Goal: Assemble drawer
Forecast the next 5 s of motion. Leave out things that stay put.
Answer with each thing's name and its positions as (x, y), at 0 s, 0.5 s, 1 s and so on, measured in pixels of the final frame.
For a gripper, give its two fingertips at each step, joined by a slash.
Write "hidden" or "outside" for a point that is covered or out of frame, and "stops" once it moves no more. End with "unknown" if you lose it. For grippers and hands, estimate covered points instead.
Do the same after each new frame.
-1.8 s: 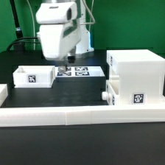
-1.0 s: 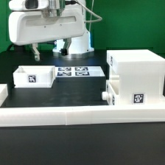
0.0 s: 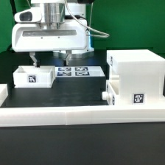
small white drawer with knob: (35, 76) (35, 76) (35, 76) (36, 75) (39, 73) (43, 70) (45, 70) (47, 71) (53, 71) (59, 74) (66, 76)
gripper: (39, 67)/(62, 66) (42, 73)/(64, 71) (43, 79)/(65, 77) (49, 78)/(61, 78) (54, 78)/(56, 78) (56, 76)/(58, 76) (56, 67)/(58, 67) (55, 68)/(56, 67) (54, 68)/(54, 67) (54, 70)/(54, 69) (65, 72)/(65, 71)

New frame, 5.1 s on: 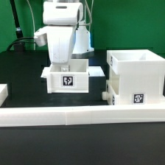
small white drawer with knob: (67, 76) (73, 78) (86, 78) (89, 78) (90, 78) (93, 78) (95, 78) (96, 78) stops
gripper: (65, 72)/(65, 71) (67, 74)/(67, 74) (81, 74)/(81, 74) (82, 75)/(82, 74) (84, 75)/(84, 74) (83, 75)/(83, 74) (85, 75)/(85, 74) (88, 75)/(88, 74) stops

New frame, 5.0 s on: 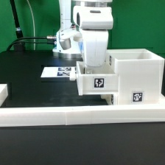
gripper: (88, 74)/(87, 74) (86, 75)/(86, 74) (83, 75)/(83, 75) (81, 76)/(81, 75) (81, 76)/(81, 75) (84, 75)/(83, 75) (83, 76)/(83, 75) (83, 76)/(83, 76) (82, 76)/(82, 76) (83, 76)/(82, 75) (84, 76)/(84, 75)

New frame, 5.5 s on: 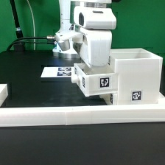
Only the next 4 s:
small white drawer with knob: (98, 79) (105, 79) (105, 79) (105, 79) (105, 79) (105, 79) (106, 79) (126, 78) (129, 78)
gripper: (85, 76)/(85, 75) (94, 76)/(94, 75) (95, 76)/(93, 73) (92, 65)/(89, 59) (67, 63)/(63, 55) (62, 74)/(58, 65) (73, 78)/(69, 66) (94, 76)/(91, 64) (89, 75)/(89, 62)

